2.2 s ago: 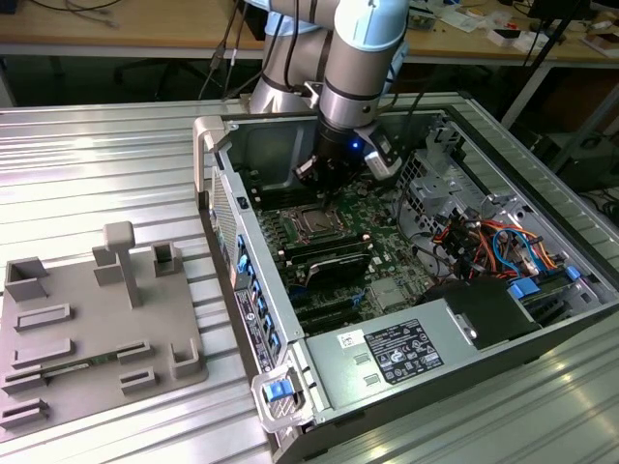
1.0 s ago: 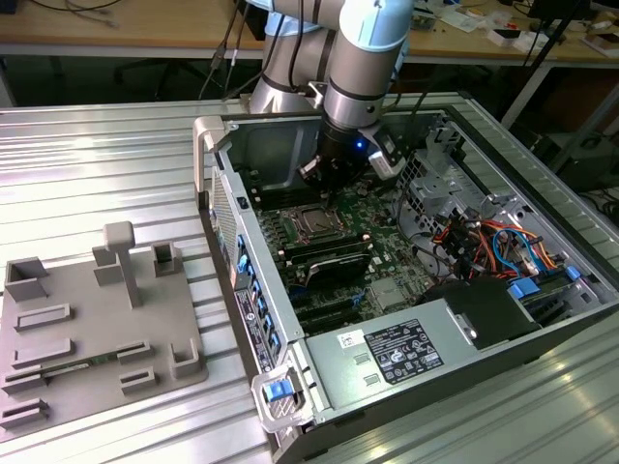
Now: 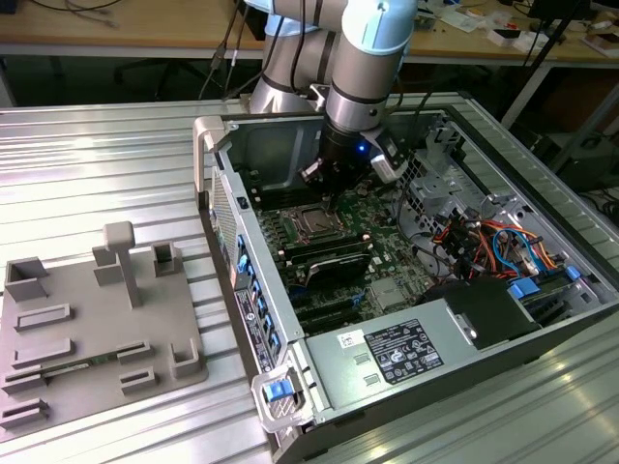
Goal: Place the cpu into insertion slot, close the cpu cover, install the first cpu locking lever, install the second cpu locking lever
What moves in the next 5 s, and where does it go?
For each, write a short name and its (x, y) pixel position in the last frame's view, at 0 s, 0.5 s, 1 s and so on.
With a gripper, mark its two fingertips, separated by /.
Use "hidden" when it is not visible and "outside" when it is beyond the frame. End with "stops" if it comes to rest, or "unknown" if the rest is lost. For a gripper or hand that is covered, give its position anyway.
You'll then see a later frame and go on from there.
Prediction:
gripper: (329, 205)/(329, 205) (332, 205)/(332, 205) (334, 204)/(333, 205) (335, 202)/(334, 202) (336, 204)/(335, 204) (336, 205)/(336, 205) (337, 206)/(336, 206) (337, 207)/(337, 207) (337, 207)/(337, 207) (338, 208)/(337, 208) (344, 212)/(344, 212)

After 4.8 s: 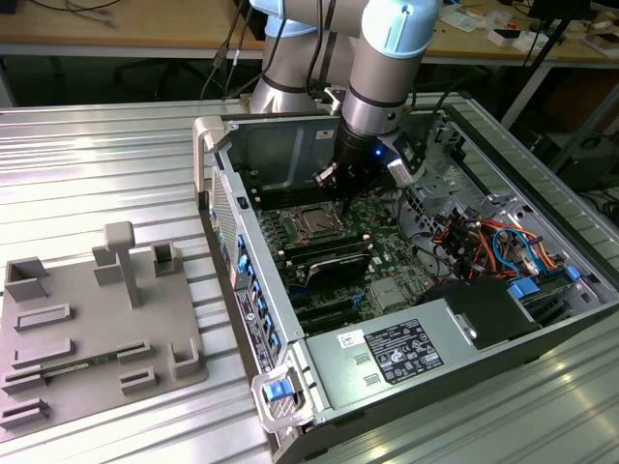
gripper: (342, 210)/(342, 210) (346, 216)/(346, 216) (349, 220)/(348, 220) (350, 220)/(350, 220) (351, 220)/(351, 221) (349, 225)/(349, 225) (341, 228)/(341, 228) (335, 230)/(335, 230) (333, 229)/(332, 229) (335, 228)/(335, 228) (342, 228)/(342, 228)

